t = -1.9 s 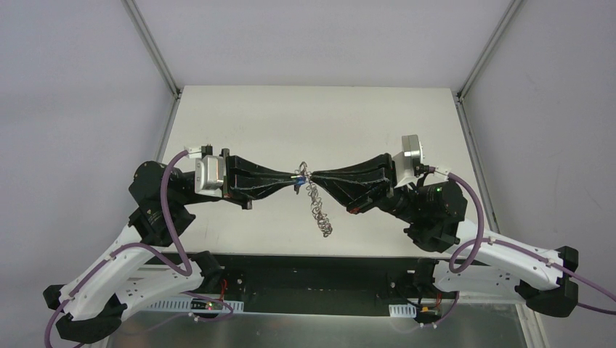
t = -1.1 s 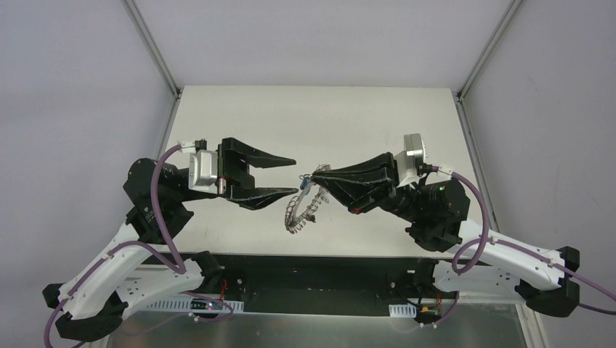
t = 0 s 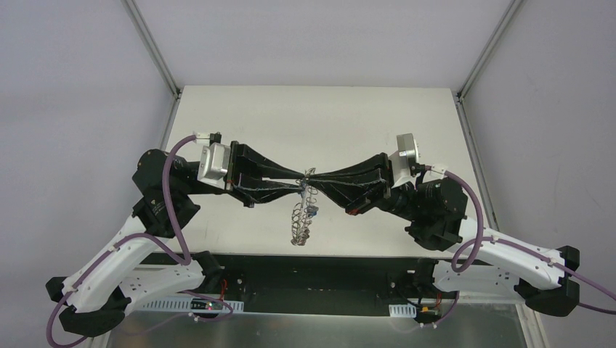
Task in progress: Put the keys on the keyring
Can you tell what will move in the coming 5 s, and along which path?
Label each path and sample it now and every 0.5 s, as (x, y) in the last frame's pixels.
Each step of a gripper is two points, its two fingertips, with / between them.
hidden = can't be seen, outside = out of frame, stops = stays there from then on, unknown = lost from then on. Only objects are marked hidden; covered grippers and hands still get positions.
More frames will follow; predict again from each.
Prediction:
large metal keyring with small rings: (305, 206) (307, 204) (308, 214) (308, 227) (305, 231) (305, 232) (308, 235) (307, 230) (306, 223) (305, 215) (310, 210)
blue-headed key: (313, 211) (308, 200) (318, 219) (316, 227) (301, 225) (300, 225) (301, 224) (304, 216) (306, 206) (307, 196) (309, 188)
black-headed key: (307, 226) (313, 227) (314, 240) (316, 249) (308, 253) (310, 254) (313, 255) (310, 250) (308, 243) (306, 236) (317, 232)
robot's left gripper: (304, 177)/(303, 186) (305, 179)/(305, 181) (305, 189)/(305, 190) (305, 205)/(305, 206) (307, 212)/(307, 213) (306, 214)/(306, 215) (306, 214)/(306, 215) (304, 216)/(304, 217) (297, 204)/(296, 217) (298, 181)/(298, 199) (308, 173)/(307, 195)
robot's right gripper: (309, 178)/(309, 178) (309, 178)/(309, 178) (326, 193)/(328, 182) (322, 220)/(323, 209) (313, 216)/(314, 207) (309, 216)/(310, 207) (305, 217)/(305, 211) (304, 216)/(304, 216) (311, 211)/(311, 211) (312, 196)/(312, 196) (316, 184)/(316, 184)

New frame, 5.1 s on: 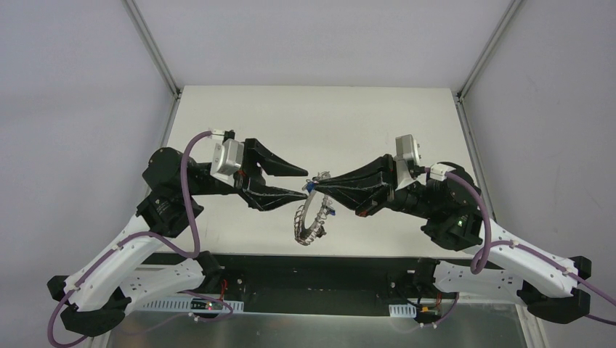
blue-headed key: (310, 186) (310, 185) (308, 185) (306, 187) (306, 186) (312, 191) (327, 210) (322, 206) (313, 199) (310, 195) (311, 194)
black-headed key: (321, 232) (314, 225) (316, 230) (312, 220) (308, 210) (314, 215) (317, 229) (318, 219) (318, 206) (318, 206) (316, 218)
robot's left gripper: (308, 173)/(307, 193) (307, 182)/(307, 183) (304, 184)/(304, 186) (299, 185)/(299, 187) (302, 184)/(302, 185) (300, 173)/(301, 195) (301, 161)/(301, 191) (309, 163)/(308, 191) (310, 170)/(308, 190) (312, 176)/(311, 183) (313, 180)/(312, 181)

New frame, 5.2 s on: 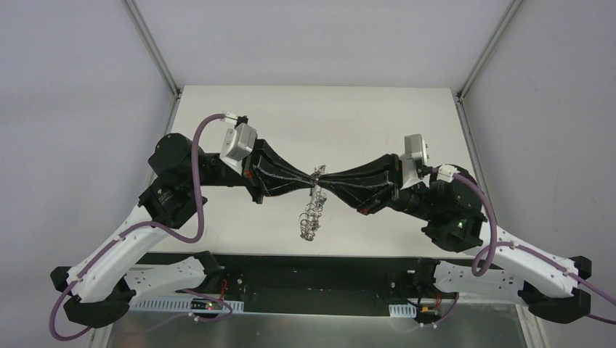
large metal keyring with small rings: (313, 203) (307, 210) (304, 219) (302, 228) (301, 232) (302, 232) (300, 234) (298, 233) (297, 229) (295, 231) (292, 233)
blue-headed key: (312, 193) (303, 204) (299, 214) (297, 225) stops
black-headed key: (316, 222) (310, 228) (306, 236) (302, 244) (304, 247) (308, 245) (307, 245) (305, 245) (302, 242) (297, 243) (292, 244)
robot's left gripper: (314, 179)/(314, 181) (307, 190)/(307, 192) (301, 210)/(301, 211) (301, 214)/(301, 215) (299, 215)/(299, 216) (297, 217)/(297, 218) (296, 217)/(296, 218) (291, 214)/(291, 216) (284, 210)/(283, 225) (288, 204)/(288, 223) (289, 203)/(289, 213)
robot's right gripper: (319, 180)/(319, 178) (330, 202)/(333, 183) (321, 218)/(323, 200) (311, 213)/(312, 198) (304, 214)/(303, 201) (299, 215)/(298, 205) (295, 215)/(295, 214) stops

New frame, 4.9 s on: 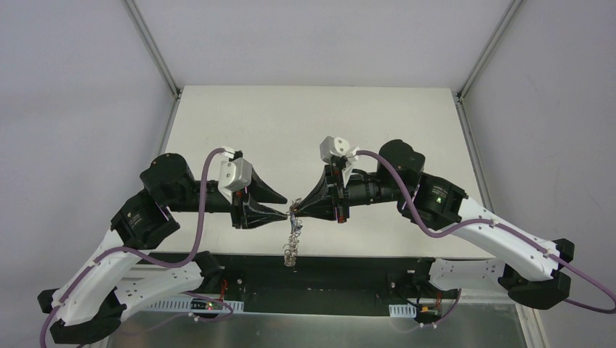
large metal keyring with small rings: (293, 233) (290, 235) (290, 231) (292, 222) (293, 217) (297, 219) (296, 219) (294, 220) (296, 216) (302, 209) (303, 199)
blue-headed key: (295, 222) (300, 226) (306, 225) (301, 215) (290, 208) (293, 208) (292, 212) (298, 216) (302, 212) (299, 202) (296, 190)
black-headed key: (293, 244) (291, 247) (294, 245) (296, 238) (295, 235) (299, 238) (300, 236) (296, 240) (299, 235) (304, 224) (304, 214)
robot's left gripper: (289, 201)/(289, 215) (290, 213)/(290, 214) (289, 216)/(289, 218) (289, 217)/(288, 218) (289, 216)/(288, 218) (284, 206)/(283, 219) (288, 196)/(287, 210) (290, 200)/(290, 202) (290, 200)/(290, 202) (288, 190)/(287, 212) (277, 178)/(283, 206)
robot's right gripper: (294, 212)/(294, 212) (294, 211)/(294, 211) (293, 210)/(293, 210) (293, 199)/(293, 199) (291, 193)/(291, 193) (293, 196)/(293, 196) (293, 197)/(293, 197) (294, 196)/(294, 196) (294, 194)/(294, 194) (295, 191)/(295, 191) (302, 176)/(302, 176)

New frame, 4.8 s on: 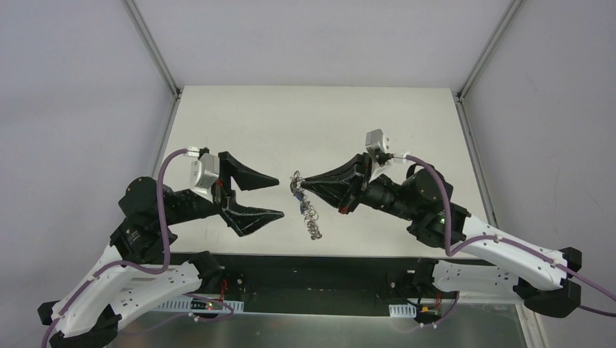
large metal keyring with small rings: (305, 205) (301, 191) (296, 184) (294, 182) (296, 183) (297, 184) (296, 179) (293, 173) stops
blue-headed key: (297, 194) (295, 182) (298, 180) (304, 183) (310, 184) (314, 185) (302, 181) (301, 186) (300, 189) hidden (309, 165)
black-headed key: (308, 216) (300, 208) (298, 197) (298, 196) (303, 200) (308, 203) (297, 202) (290, 200) (293, 193) (315, 177) (321, 172)
robot's left gripper: (280, 181)/(284, 211) (276, 177)/(287, 196) (273, 178)/(288, 192) (276, 177)/(295, 191) (278, 182)/(284, 186) (286, 183)/(289, 185) (292, 181)/(296, 183) (295, 173)/(299, 175) (294, 168)/(303, 172) (288, 162)/(314, 174) (270, 147)/(301, 154)
robot's right gripper: (302, 181)/(302, 181) (301, 168)/(301, 168) (296, 162)/(296, 162) (291, 161)/(291, 161) (294, 161)/(294, 161) (303, 162)/(303, 162) (329, 153)/(345, 150) (338, 179)/(357, 178) (339, 199)/(362, 202) (350, 199)/(377, 206) (357, 178)/(386, 185)

